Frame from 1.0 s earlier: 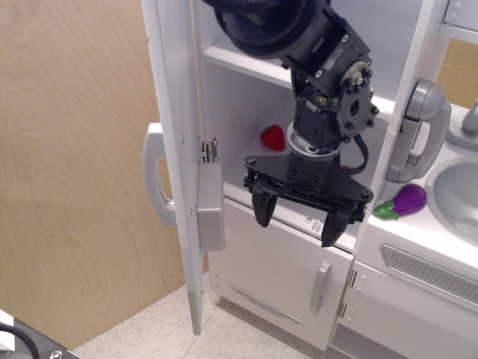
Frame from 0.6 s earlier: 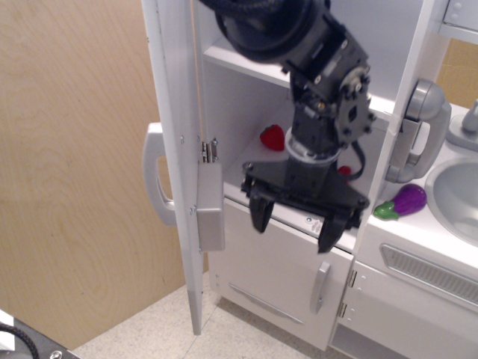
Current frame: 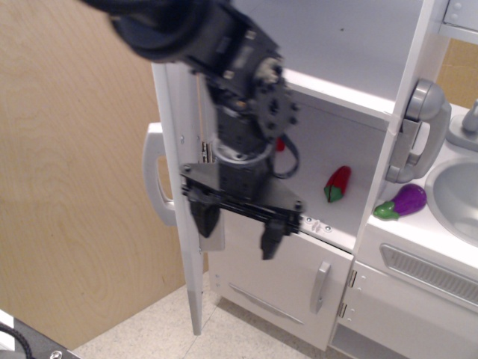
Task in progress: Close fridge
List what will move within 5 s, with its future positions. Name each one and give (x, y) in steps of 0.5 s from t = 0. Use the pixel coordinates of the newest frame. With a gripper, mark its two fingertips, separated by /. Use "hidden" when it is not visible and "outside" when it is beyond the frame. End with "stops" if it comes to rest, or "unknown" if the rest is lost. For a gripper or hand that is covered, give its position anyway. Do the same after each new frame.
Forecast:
white fridge door: (181, 146) (181, 146) (189, 146) (216, 143) (242, 140) (269, 136) (283, 132) (295, 125) (300, 120) stops
black robot gripper: (206, 237)/(266, 260) (147, 223)/(204, 248) (104, 163)/(160, 190) (127, 126)/(182, 151) (149, 88)/(204, 113) (179, 72)/(234, 92) (210, 71)/(263, 87) (225, 60)/(277, 74) (233, 55)/(284, 67) (229, 65)/(282, 79) (198, 86)/(251, 103)

